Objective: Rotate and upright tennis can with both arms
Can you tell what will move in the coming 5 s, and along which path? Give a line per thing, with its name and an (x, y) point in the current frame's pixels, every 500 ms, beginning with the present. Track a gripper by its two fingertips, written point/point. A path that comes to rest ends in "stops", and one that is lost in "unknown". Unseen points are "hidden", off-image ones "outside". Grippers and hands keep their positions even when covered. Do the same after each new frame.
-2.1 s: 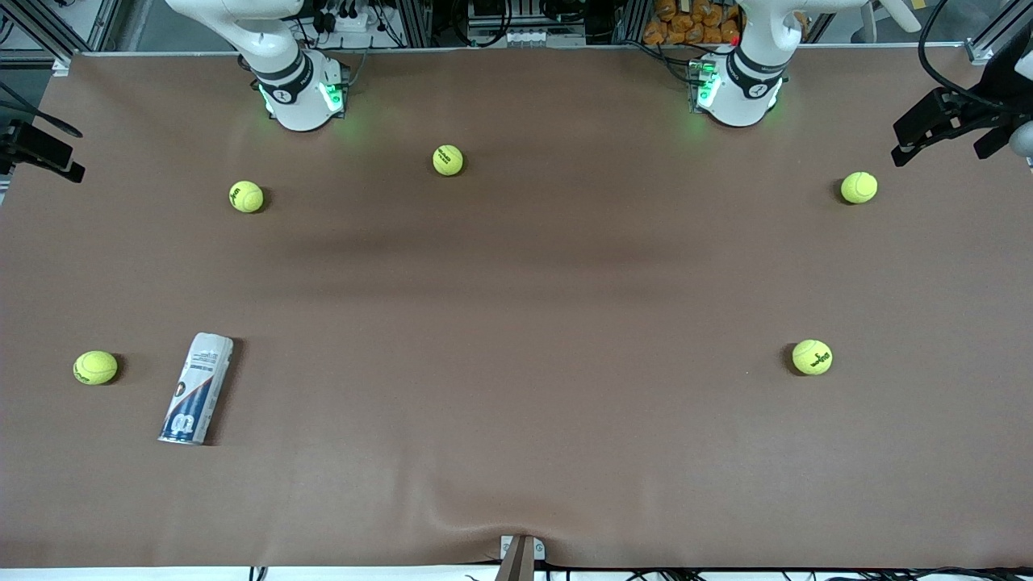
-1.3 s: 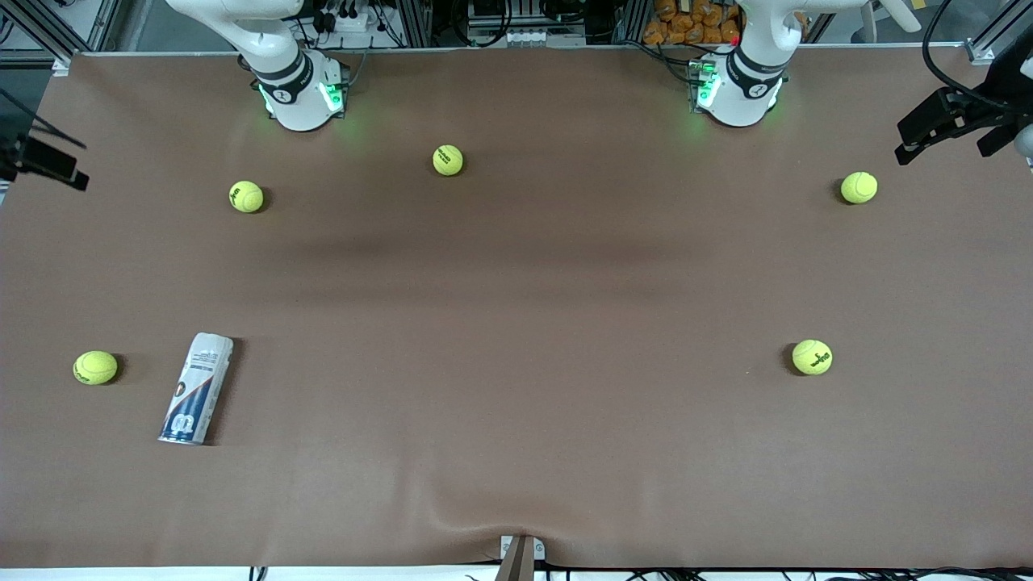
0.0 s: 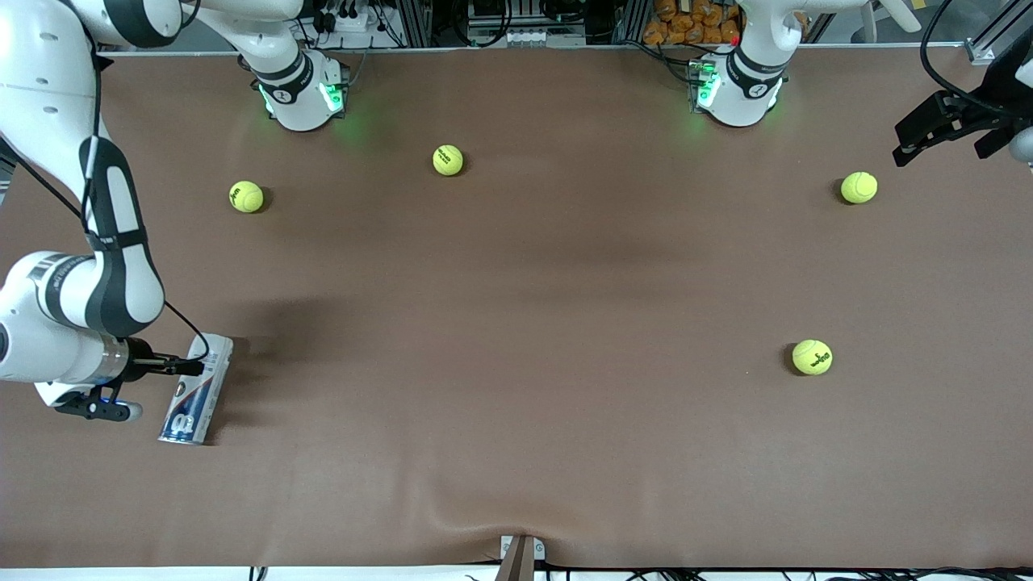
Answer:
white and blue tennis can: (197, 389) (194, 389) (193, 392) (228, 399) (334, 393) (420, 366) (470, 338) (499, 329) (499, 341) (500, 363) (501, 378)
robot's right gripper: (159, 363)/(201, 369) (177, 377)/(217, 381) (187, 381)/(223, 383) (209, 402)/(238, 394) (326, 397)/(352, 376) (417, 374)/(428, 343) (491, 341)/(489, 313) (494, 349)/(491, 313) (493, 345)/(488, 304) (463, 346)/(465, 300) (294, 413)/(326, 366)

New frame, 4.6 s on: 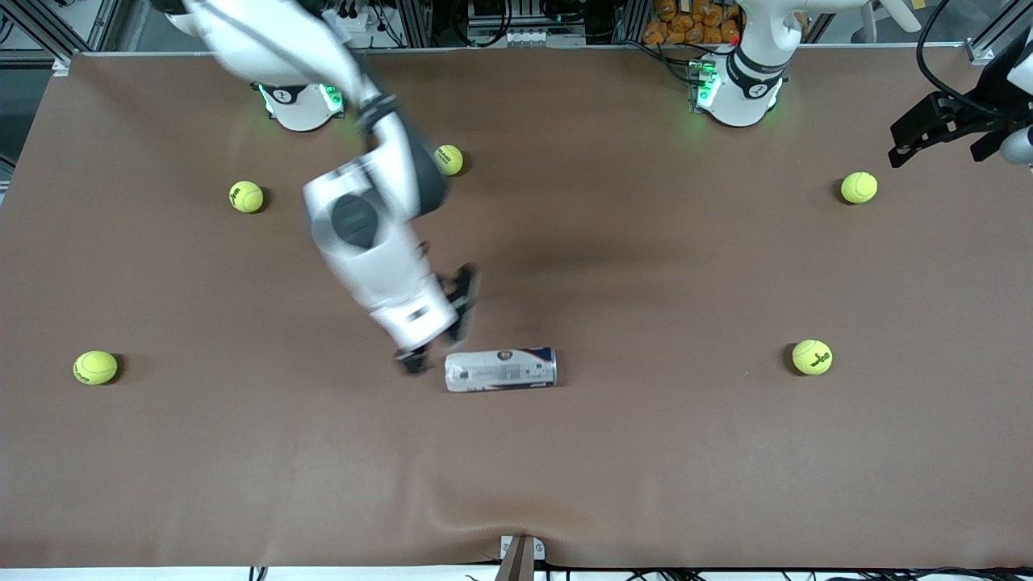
white and blue tennis can: (500, 370) (501, 381) (502, 387) (502, 387) (502, 387) (502, 387) (502, 387) (502, 387) (492, 387) (473, 371) (480, 302)
robot's left gripper: (895, 161)/(971, 155) (895, 162)/(971, 155) (865, 167)/(935, 165) (731, 242)/(774, 242) (647, 316)/(667, 301) (601, 363)/(608, 346) (571, 384)/(576, 377) (546, 390)/(551, 388) (527, 388)/(529, 388) (512, 375)/(512, 375) (494, 301)/(496, 301)
robot's right gripper: (430, 363)/(440, 316) (264, 413)/(299, 367) (201, 384)/(247, 347) (115, 317)/(176, 293) (44, 265)/(110, 258) (41, 238)/(107, 238) (40, 215)/(105, 214) (28, 192)/(92, 194) (28, 183)/(92, 187) (22, 181)/(87, 185) (19, 184)/(83, 189)

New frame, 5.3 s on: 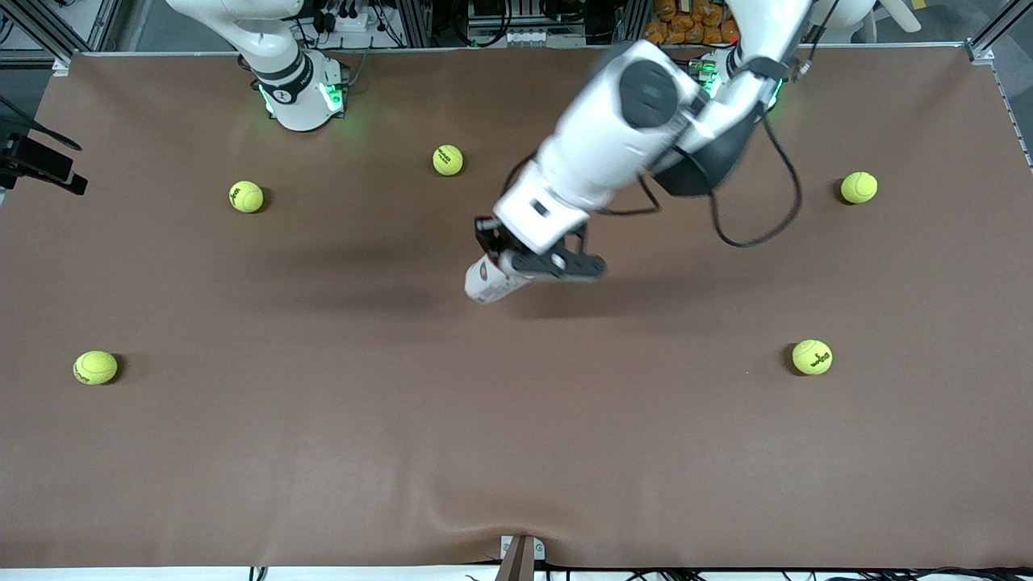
white and blue tennis can: (505, 268) (523, 246) (526, 246) (525, 251) (522, 256) stops
robot's left gripper: (495, 257)/(498, 258) (504, 233)/(507, 233) (501, 244)/(504, 244) (497, 253)/(500, 253) (490, 258)/(500, 259) (465, 248)/(511, 252) (530, 227)/(591, 225) (676, 217)/(741, 204) (793, 213)/(860, 199) (852, 210)/(918, 199) (862, 198)/(927, 190)

